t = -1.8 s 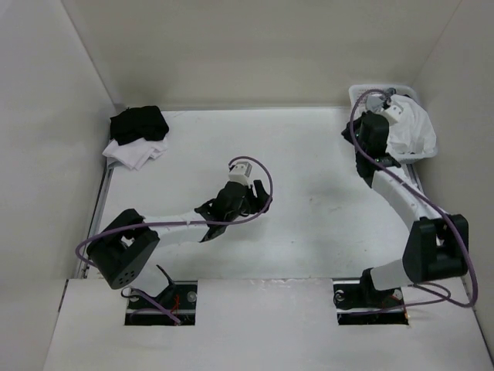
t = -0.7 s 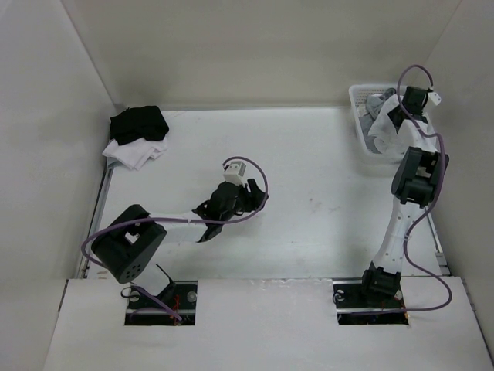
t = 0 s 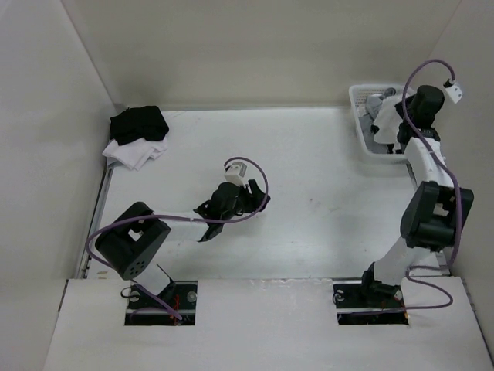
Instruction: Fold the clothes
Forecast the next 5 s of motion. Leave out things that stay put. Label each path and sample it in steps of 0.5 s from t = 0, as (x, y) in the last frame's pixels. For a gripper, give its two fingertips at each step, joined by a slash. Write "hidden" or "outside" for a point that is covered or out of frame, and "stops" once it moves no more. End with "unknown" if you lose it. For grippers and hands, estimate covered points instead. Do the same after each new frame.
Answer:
white camisole top: (393, 123) (348, 154) (302, 185) (266, 210) (266, 205) (266, 199) (266, 194) (261, 209) stops
robot's left gripper: (257, 196)/(269, 197) (244, 174)/(255, 174) (215, 191)/(227, 187) (218, 212)/(230, 210) (228, 213)/(230, 213) (224, 200)/(226, 200) (217, 175)/(218, 175) (199, 194)/(200, 194) (201, 201)/(202, 200) stops
robot's right gripper: (406, 99)/(406, 99) (358, 88)/(358, 88) (292, 207)/(296, 208) (286, 235)/(298, 238) (295, 223)/(297, 224) (300, 183)/(300, 183) (307, 137)/(307, 137) (299, 174)/(299, 174) (291, 183)/(292, 184) (287, 209)/(292, 210) (290, 209)/(297, 211)

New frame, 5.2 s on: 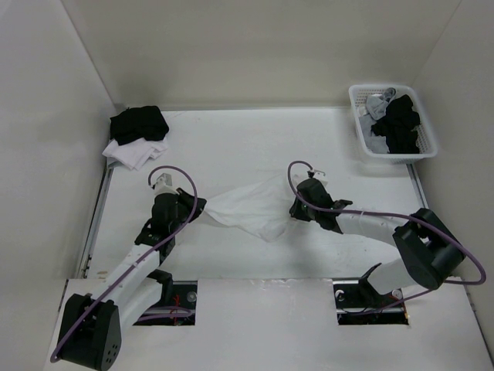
white camisole top: (259, 207) (259, 206) (267, 194) (249, 146) (249, 133) (265, 183) (280, 199) (282, 199) (280, 201) (265, 210) (260, 207)
robot's left gripper: (203, 200)/(204, 199) (203, 185)/(204, 184) (181, 152)/(182, 152) (195, 127)/(196, 126) (175, 108)/(176, 107) (188, 201)/(189, 200) (208, 229)/(217, 224) (212, 206)/(220, 204) (221, 203)/(223, 202) (202, 208)/(203, 207) (194, 220)/(196, 219)
robot's right gripper: (291, 210)/(293, 211) (300, 189)/(300, 189) (328, 155)/(328, 155) (298, 108)/(298, 108) (313, 104)/(313, 104) (298, 224)/(298, 224) (295, 238)/(295, 238) (296, 237)/(296, 237) (296, 237)/(296, 237) (293, 244)/(293, 244) (299, 244)/(299, 244)

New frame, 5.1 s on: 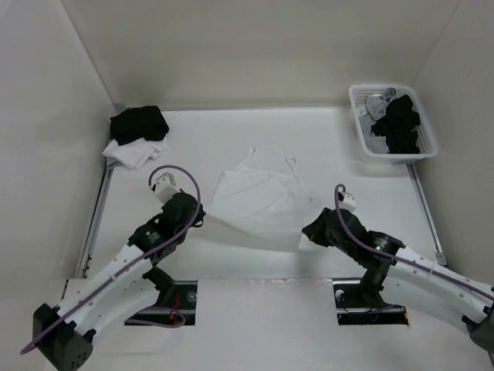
white camisole top: (260, 204) (262, 196) (265, 190) (266, 189) (266, 189) (266, 189) (265, 188) (257, 197) (251, 211) (253, 201) (252, 185)
robot's left gripper: (199, 205)/(201, 204) (214, 165)/(215, 164) (216, 161)/(224, 156) (204, 204)/(212, 199) (210, 203)/(217, 199) (215, 199)/(218, 197) (215, 197)/(216, 197) (199, 180)/(201, 179) (189, 187)/(190, 187) (203, 169)/(205, 168) (203, 166)/(204, 165)
robot's right gripper: (303, 229)/(303, 229) (315, 187)/(315, 187) (311, 167)/(316, 171) (305, 211)/(311, 214) (307, 219)/(314, 223) (305, 217)/(311, 220) (306, 216)/(306, 216) (316, 199)/(316, 199) (313, 211)/(313, 211) (301, 179)/(301, 179) (300, 171)/(300, 171)

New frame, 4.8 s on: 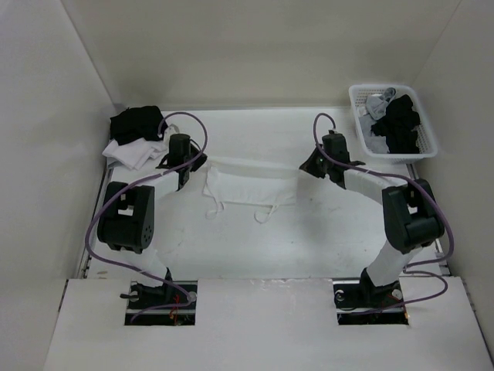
white camisole top: (252, 182) (253, 189) (254, 196) (255, 202) (252, 201) (254, 202) (268, 205) (279, 206) (274, 206) (270, 206) (269, 207)
robot's left gripper: (205, 156)/(206, 155) (200, 181)/(201, 180) (190, 206)/(194, 202) (221, 183)/(226, 180) (206, 187)/(210, 183) (216, 179)/(219, 175) (236, 190)/(241, 187) (231, 190)/(236, 187) (225, 188)/(230, 186) (242, 196)/(249, 193) (245, 202)/(253, 201)
robot's right gripper: (301, 167)/(301, 167) (296, 188)/(296, 188) (294, 214)/(298, 216) (295, 206)/(303, 210) (288, 200)/(295, 204) (288, 201)/(288, 201) (311, 197)/(311, 197) (287, 188)/(287, 188) (246, 196)/(253, 198) (274, 185)/(274, 185) (282, 194)/(289, 196)

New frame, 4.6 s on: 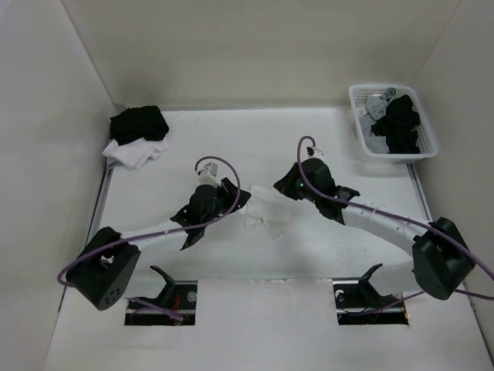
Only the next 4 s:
white camisole top: (269, 206) (269, 207) (269, 206) (266, 202) (270, 202) (271, 202) (270, 200) (266, 195) (265, 194)
robot's left gripper: (242, 196)/(249, 193) (245, 202)/(253, 201) (249, 207)/(253, 207) (239, 203)/(240, 202) (239, 197)/(246, 195) (251, 186)/(260, 185) (249, 180)/(251, 180) (231, 183)/(244, 178) (195, 192)/(210, 183)
robot's right gripper: (274, 185)/(274, 185) (282, 194)/(289, 196) (285, 197)/(287, 197) (290, 196)/(290, 196) (291, 189)/(301, 194) (293, 208)/(300, 211) (291, 219)/(291, 219) (288, 204)/(300, 207) (306, 180)/(322, 186)

